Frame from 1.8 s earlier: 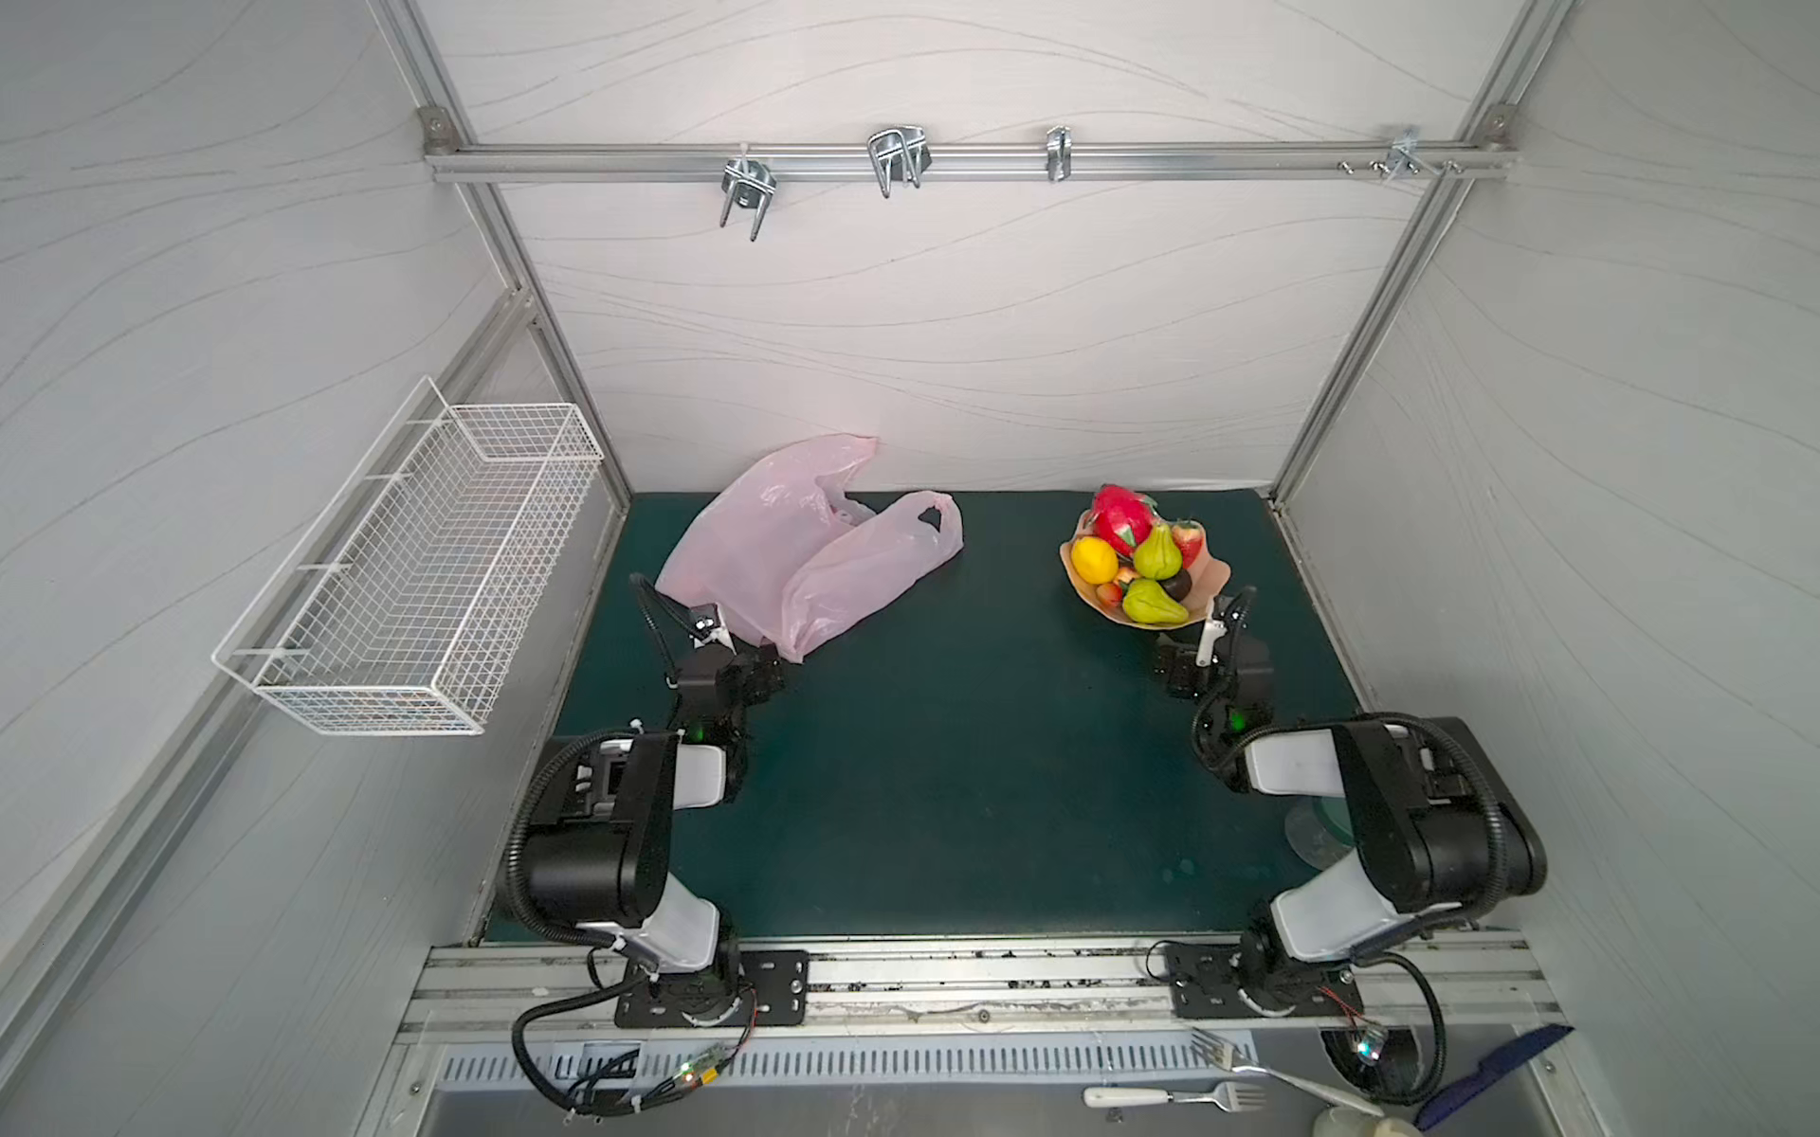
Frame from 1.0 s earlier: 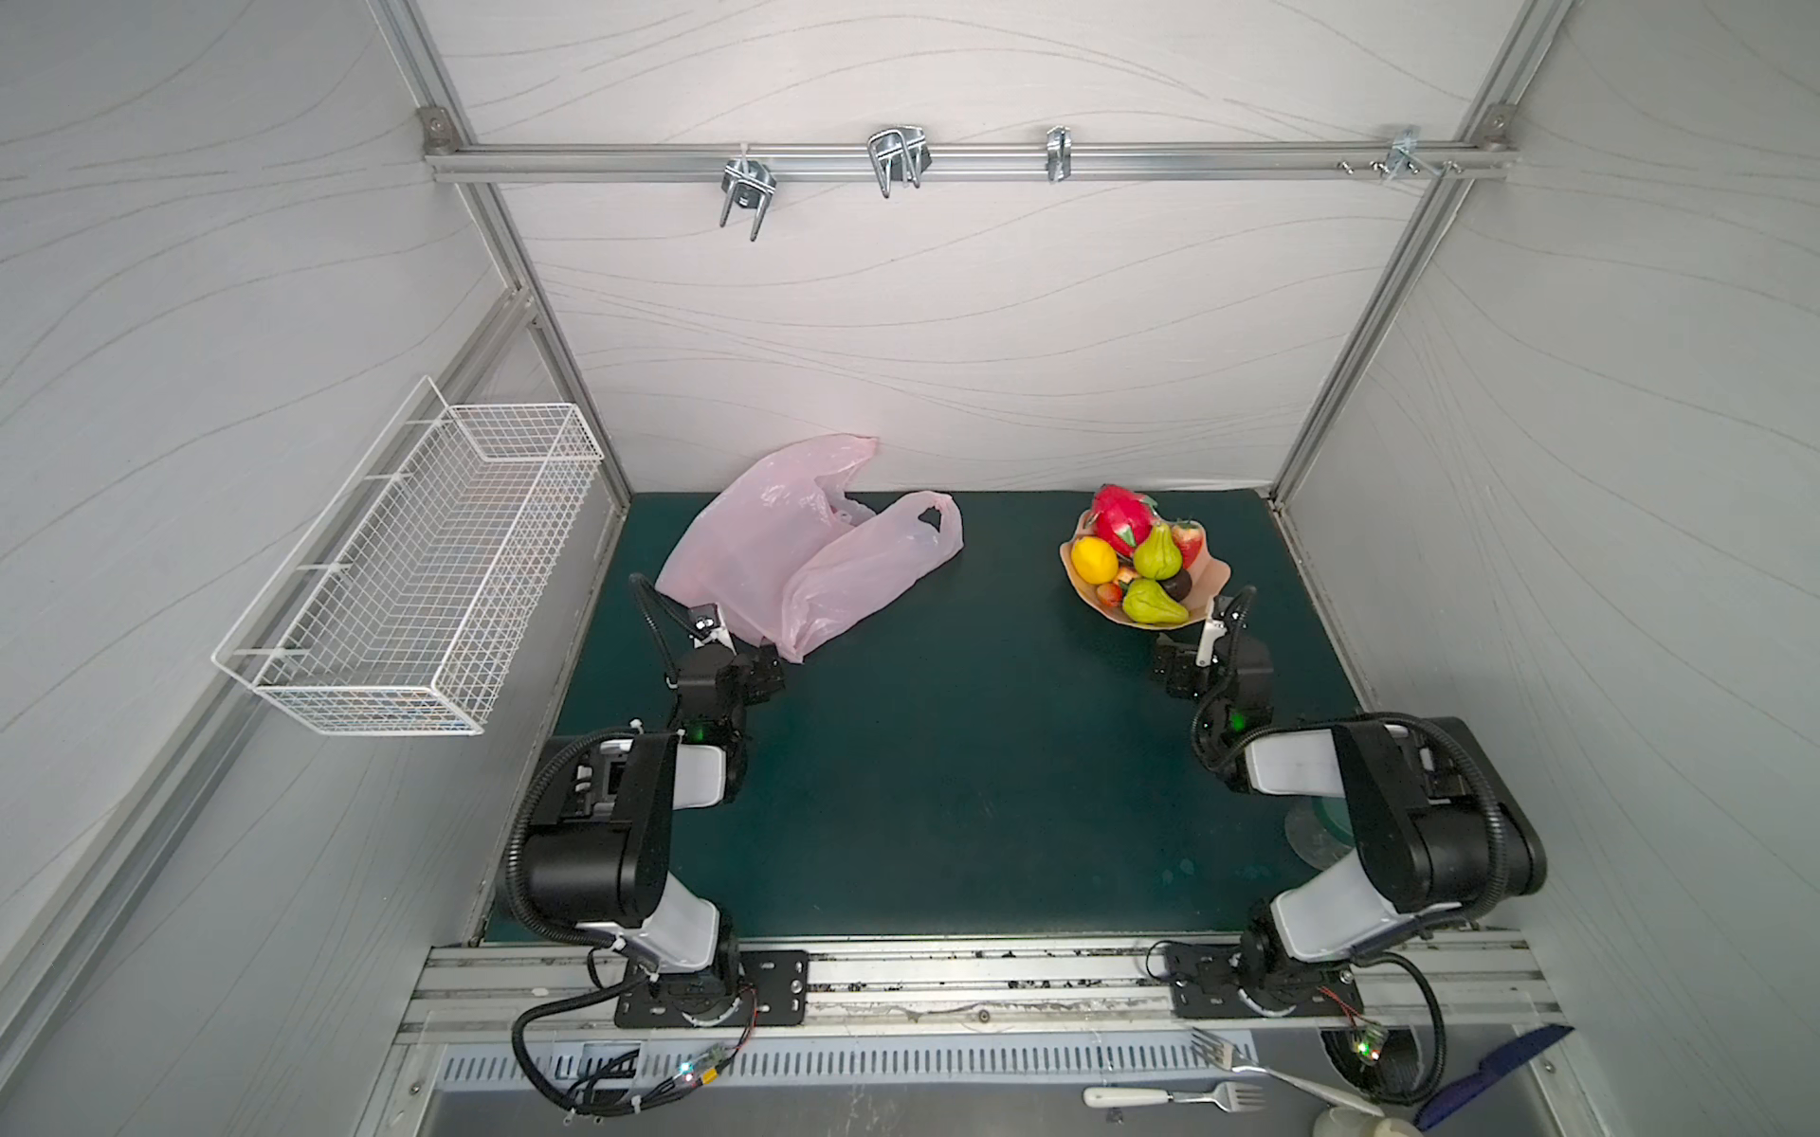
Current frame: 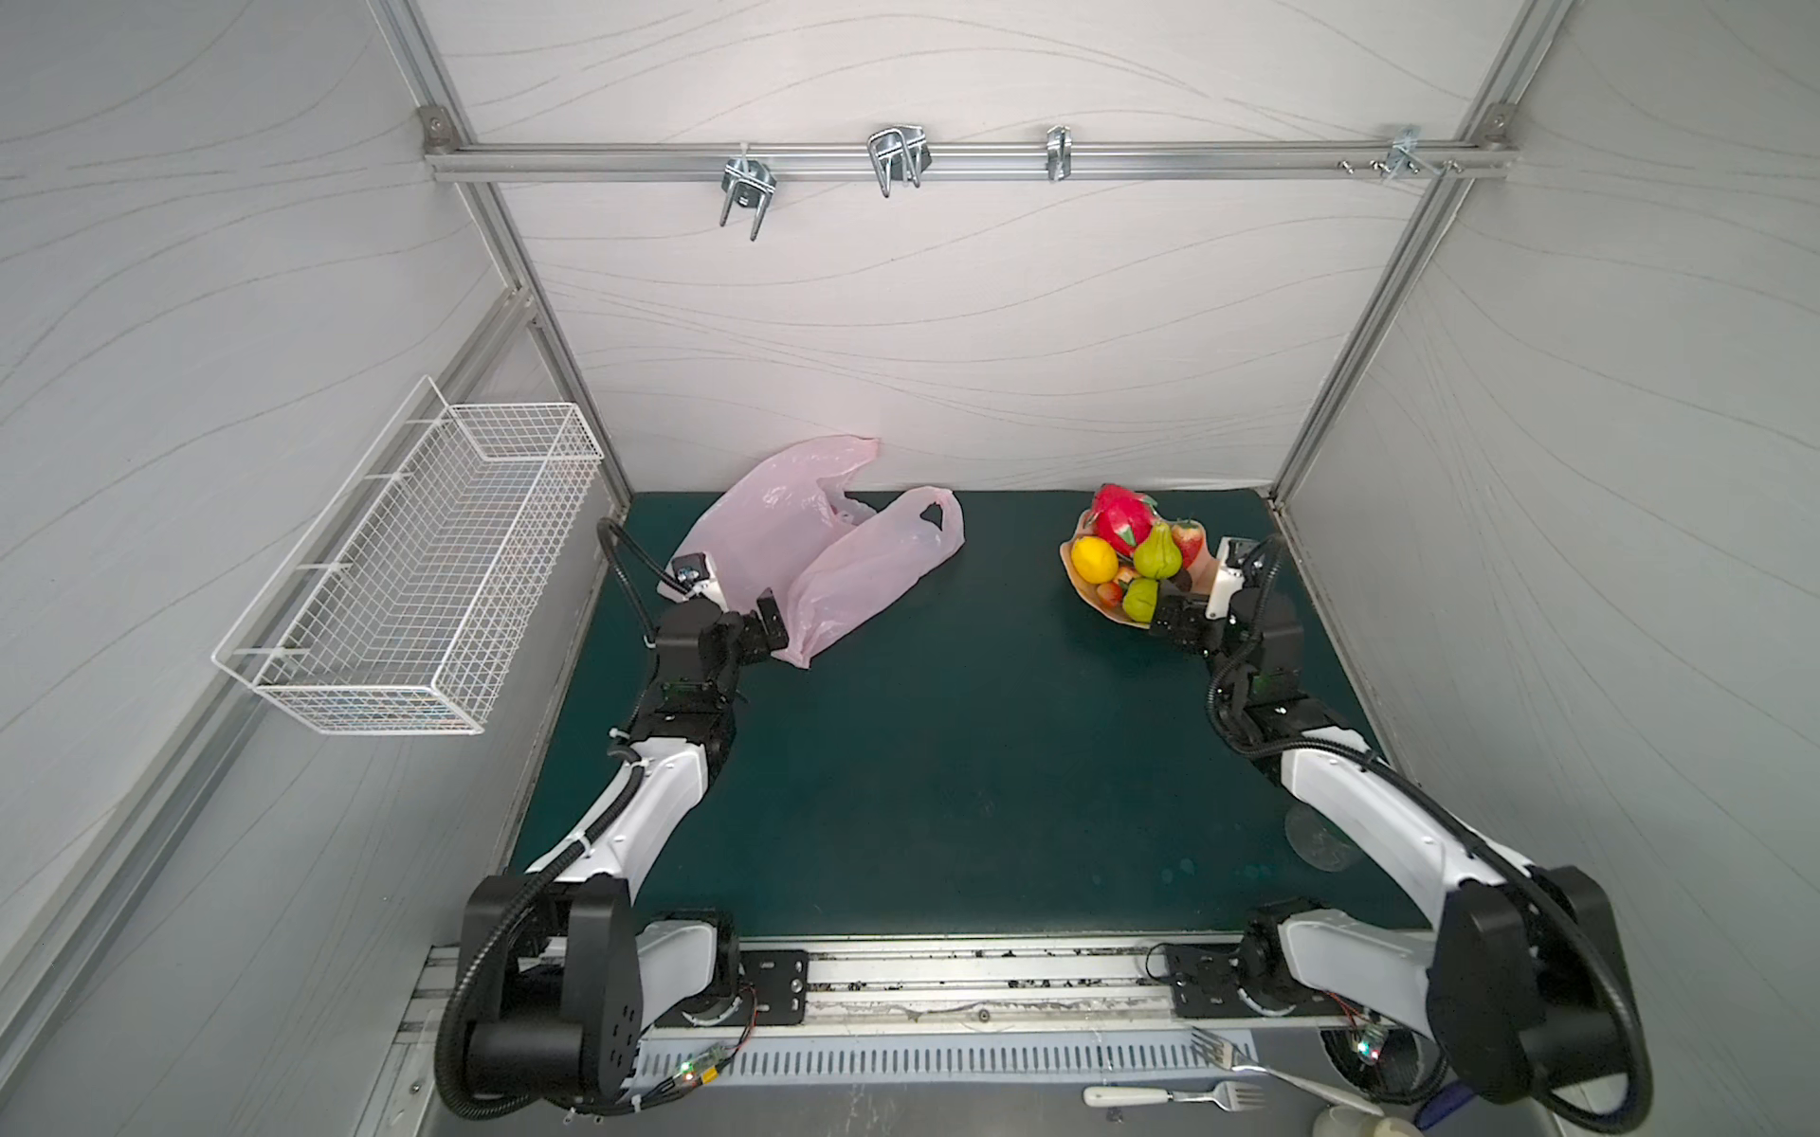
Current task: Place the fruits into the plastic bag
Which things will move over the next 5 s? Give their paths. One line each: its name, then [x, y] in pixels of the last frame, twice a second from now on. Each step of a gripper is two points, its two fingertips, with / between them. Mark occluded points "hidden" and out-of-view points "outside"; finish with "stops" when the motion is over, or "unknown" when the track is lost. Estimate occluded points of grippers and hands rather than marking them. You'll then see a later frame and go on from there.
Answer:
pink plastic bag: [805, 554] [805, 554] [805, 554] [805, 555] [805, 559] [808, 583] [827, 627] [860, 660] [884, 681] [896, 675] [918, 659]
robot's left gripper: [698, 610]/[768, 593] [735, 622]/[798, 590] [767, 683]/[822, 641] [776, 668]/[824, 627] [778, 670]/[795, 654] [813, 679]/[813, 678] [855, 765]/[856, 765] [878, 834]/[880, 834] [863, 840]/[864, 840] [822, 809]/[824, 810] [779, 742]/[780, 742]
robot's right gripper: [1161, 583]/[1235, 592] [1135, 619]/[1205, 625] [1119, 645]/[1182, 653] [1115, 657]/[1172, 667] [1095, 659]/[1149, 672] [1068, 610]/[1121, 628] [1030, 590]/[1078, 613] [982, 598]/[1031, 611] [985, 640]/[1034, 655] [1039, 690]/[1040, 691] [1034, 730]/[1035, 731]

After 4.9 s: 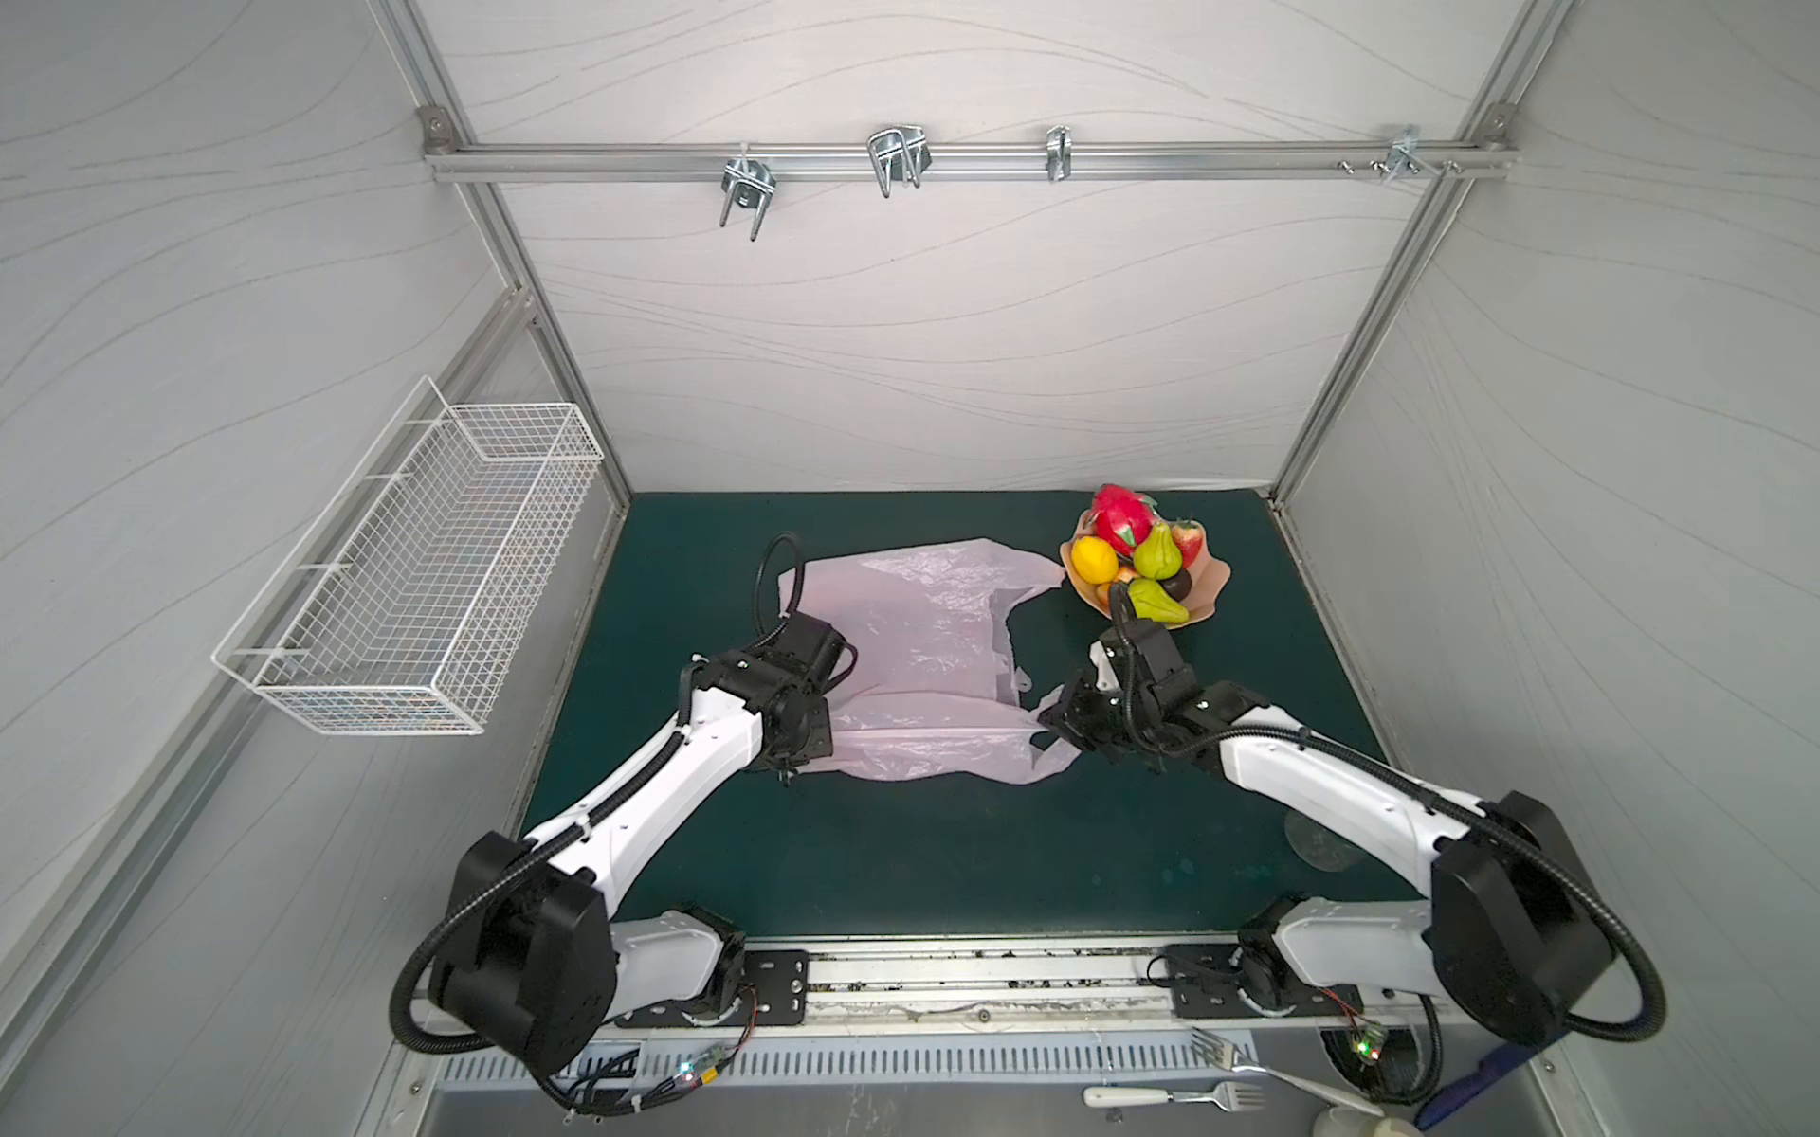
pink plastic bag: [919, 659] [913, 659] [908, 659] [907, 659] [907, 659] [902, 664] [893, 672] [884, 679] [887, 685] stops
robot's left gripper: [787, 748]/[788, 747] [730, 734]/[776, 721] [773, 628]/[840, 612] [938, 606]/[996, 611] [958, 643]/[1011, 655] [948, 664]/[998, 679] [921, 693]/[967, 711] [905, 696]/[935, 714] [915, 700]/[916, 701] [919, 697]/[920, 697] [933, 681]/[934, 681]
robot's right gripper: [1043, 718]/[1044, 718] [1002, 737]/[1029, 768] [1054, 671]/[1106, 704] [1094, 690]/[1157, 709] [1083, 690]/[1133, 719] [1055, 695]/[1086, 712] [1025, 744]/[1041, 743] [1025, 758]/[1040, 755] [1047, 724]/[1063, 725] [1046, 719]/[1066, 722] [1020, 707]/[1047, 725]

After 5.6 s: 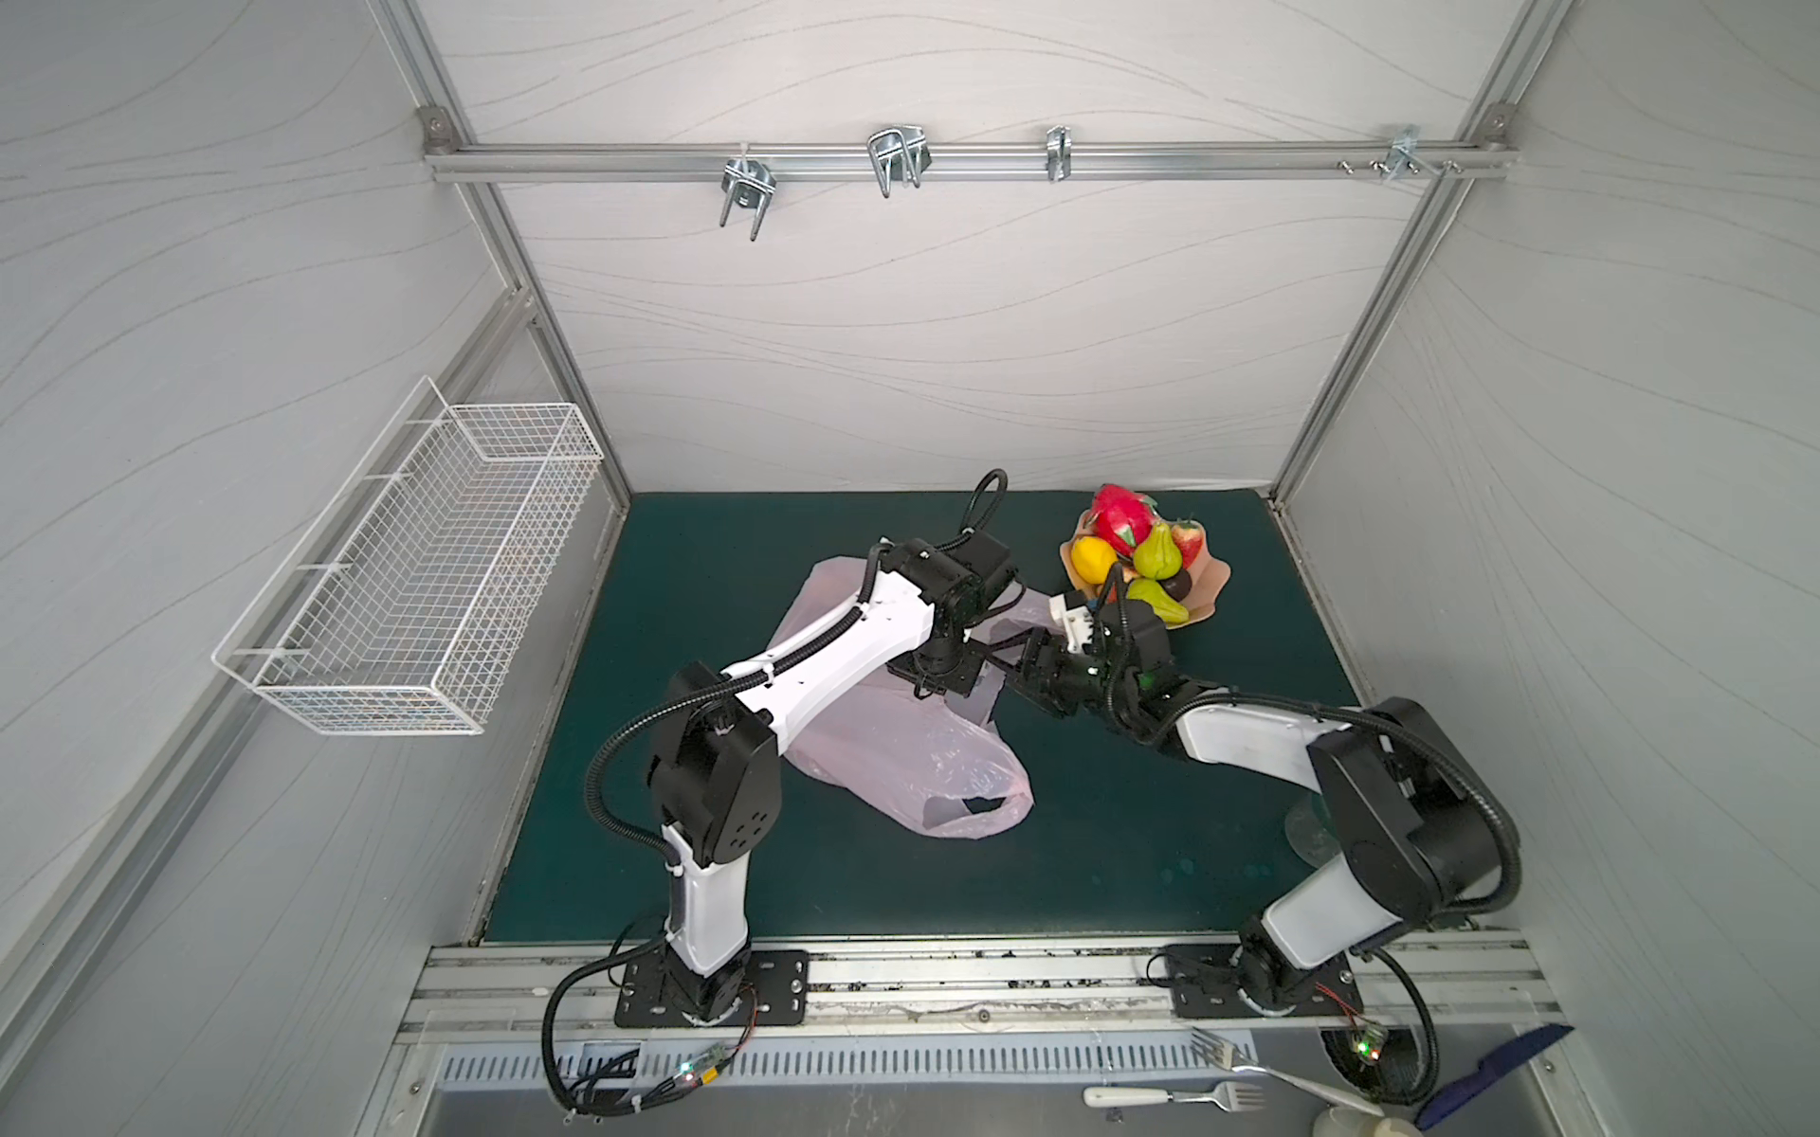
robot's left gripper: [936, 684]/[938, 685] [937, 698]/[938, 699] [932, 704]/[976, 715] [924, 737]/[969, 749] [929, 750]/[933, 752] [933, 740]/[934, 741] [929, 715]/[930, 715] stops
robot's right gripper: [983, 654]/[1004, 682] [954, 664]/[962, 675] [955, 669]/[955, 670] [955, 669]/[955, 670] [955, 666]/[956, 667] [961, 647]/[966, 653] [965, 610]/[995, 633] [1053, 576]/[1104, 605] [1130, 579]/[1191, 606] [1135, 564]/[1190, 581] [1139, 547]/[1189, 557]

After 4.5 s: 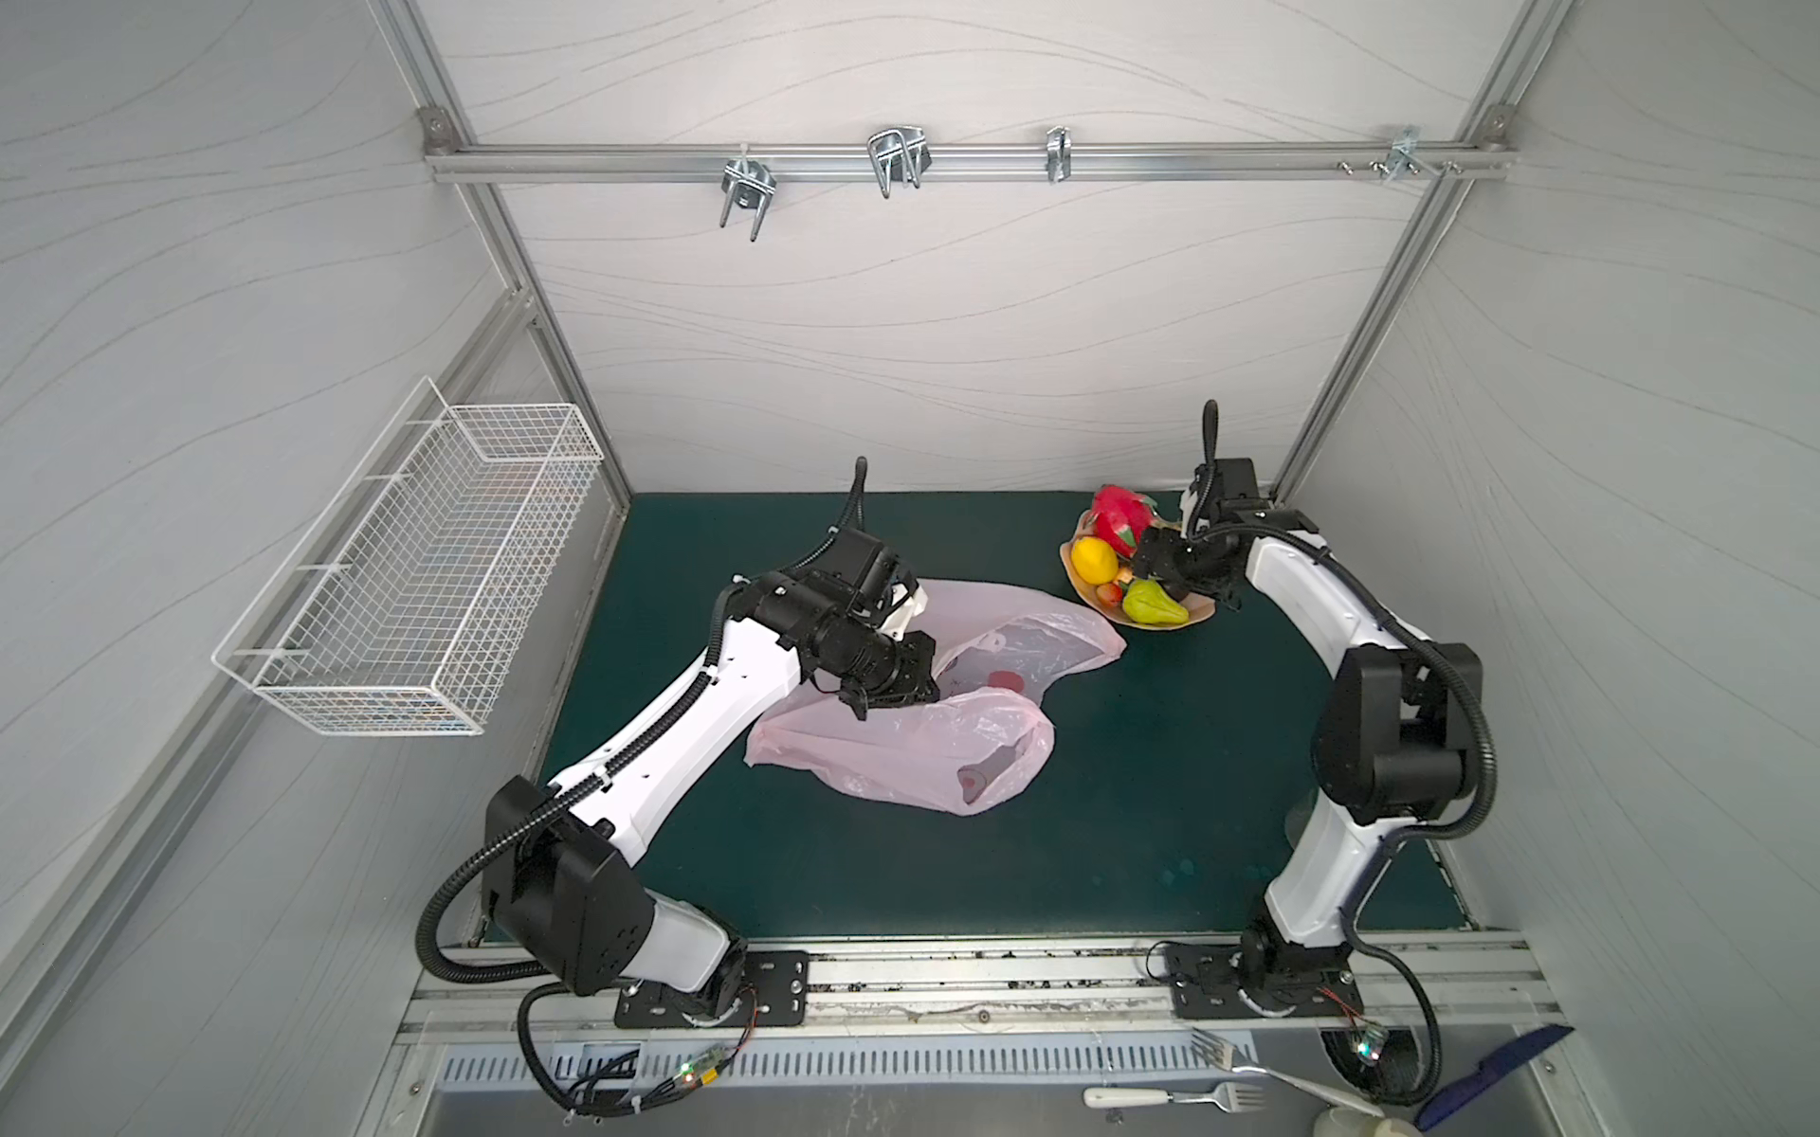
green pear: [1157, 554] [1157, 554] [1157, 554] [1157, 554] [1160, 554] [1170, 559] [1160, 610] [1147, 668] [1134, 726] [1092, 740] [1046, 748]
robot's right gripper: [1134, 563]/[1190, 580] [1140, 546]/[1190, 555] [1143, 530]/[1180, 534] [1150, 530]/[1172, 532] [1155, 531]/[1169, 532] [1171, 524]/[1185, 526] [1184, 556]/[1197, 560] [1176, 645]/[1187, 652] [1151, 702]/[1158, 712] [1109, 706]/[1114, 717] [1058, 724]/[1063, 734]

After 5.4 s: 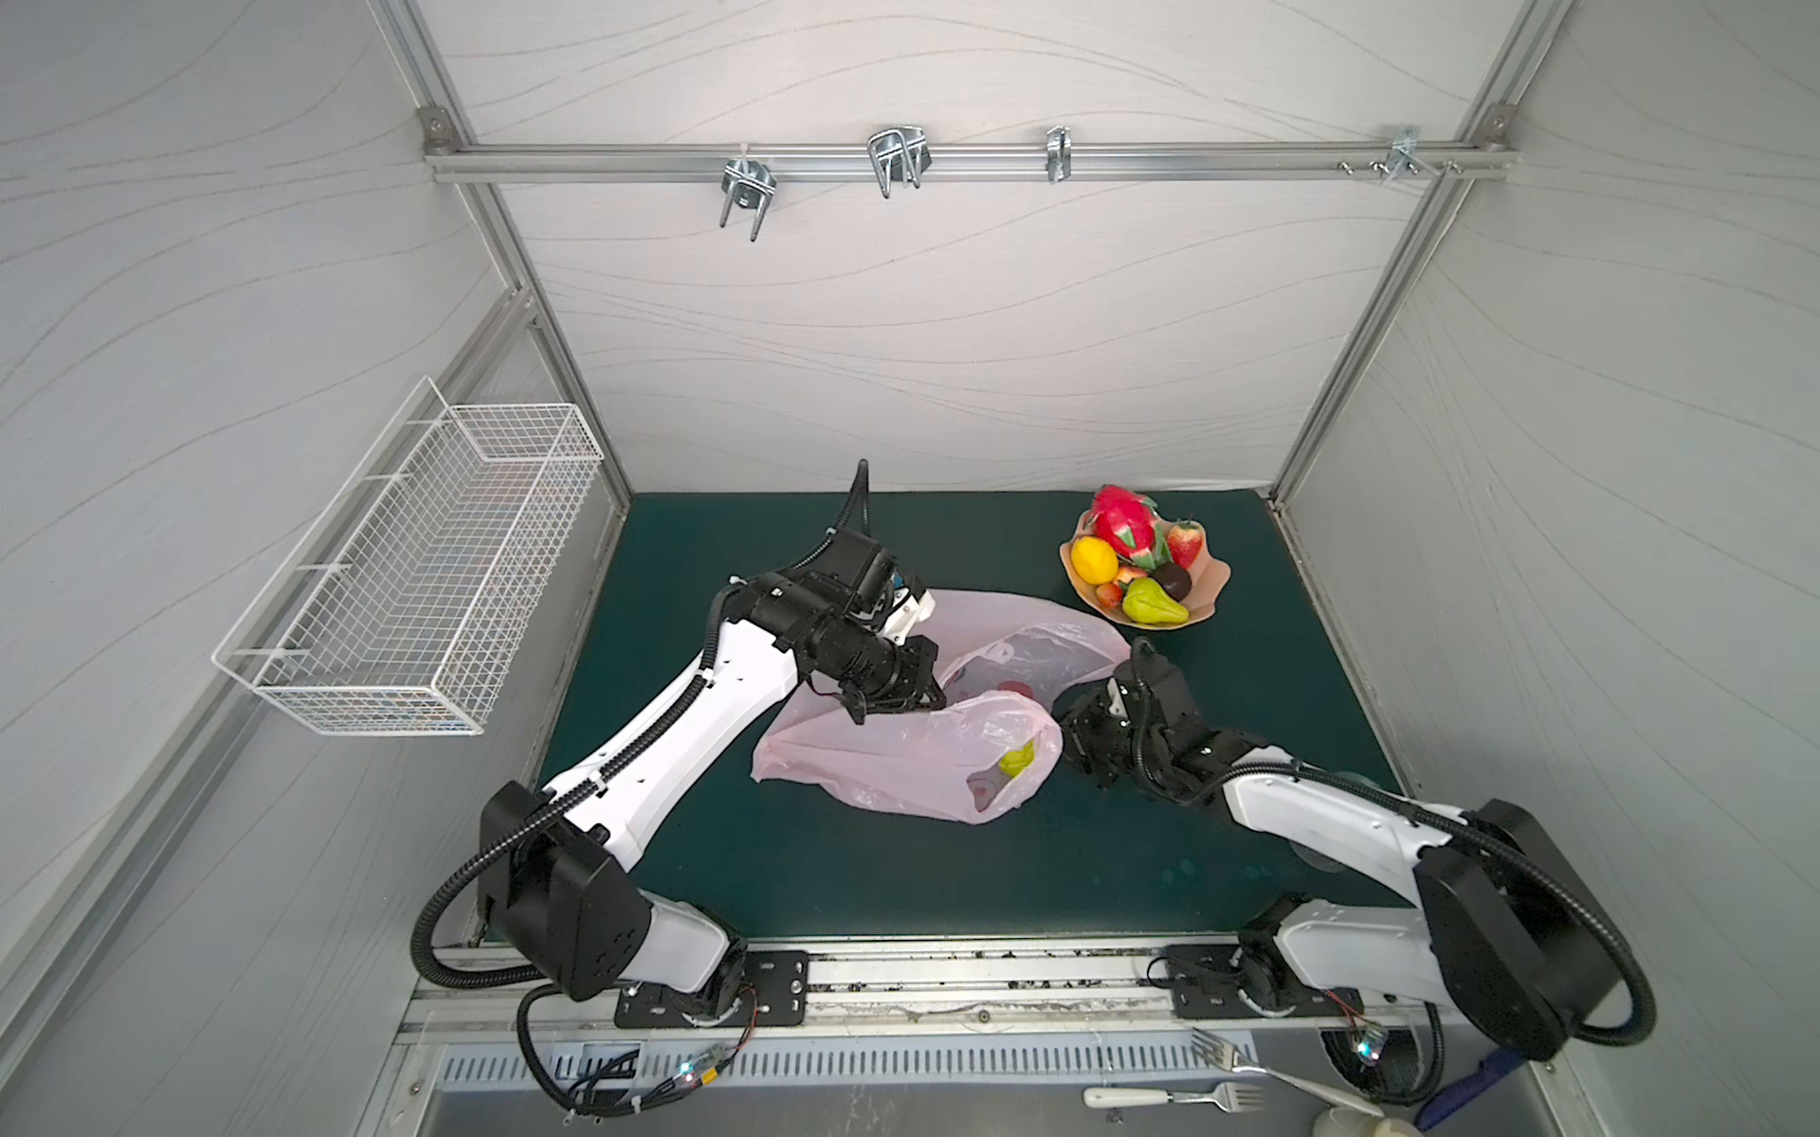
robot's right gripper: [1038, 725]/[1043, 736] [986, 718]/[991, 729] [926, 729]/[932, 739] [902, 719]/[921, 751] [919, 701]/[949, 744] [957, 714]/[996, 760] [1014, 698]/[1056, 747] [1069, 686]/[1113, 737] [1106, 637]/[1155, 682] [1117, 595]/[1178, 622] [1120, 598]/[1185, 605]

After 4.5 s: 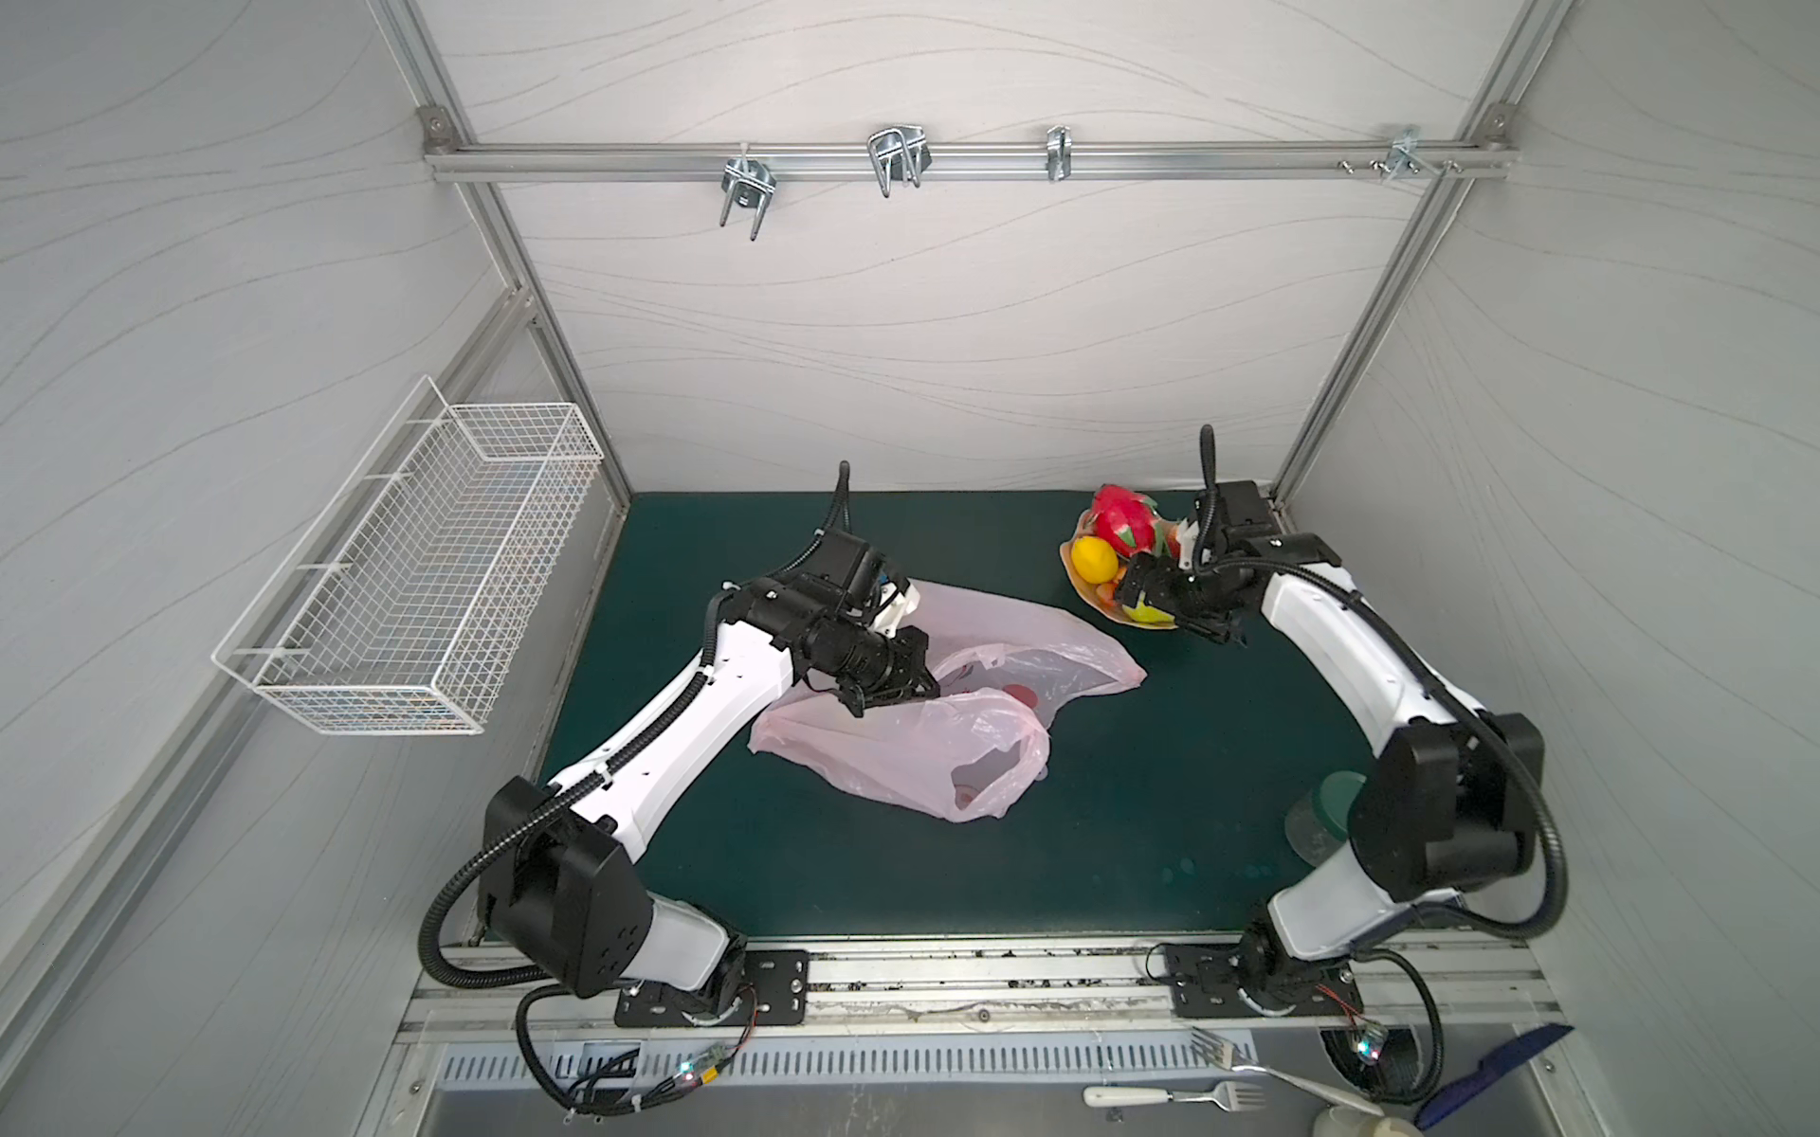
robot's right gripper: [1117, 595]/[1178, 622] [1120, 598]/[1185, 605] [1121, 604]/[1182, 602] [1128, 603]/[1169, 598] [1131, 602]/[1167, 597] [1141, 579]/[1179, 575] [1149, 598]/[1188, 597] [1150, 615]/[1188, 616] [1152, 616]/[1189, 620] [1153, 606]/[1190, 612] [1156, 602]/[1193, 609]

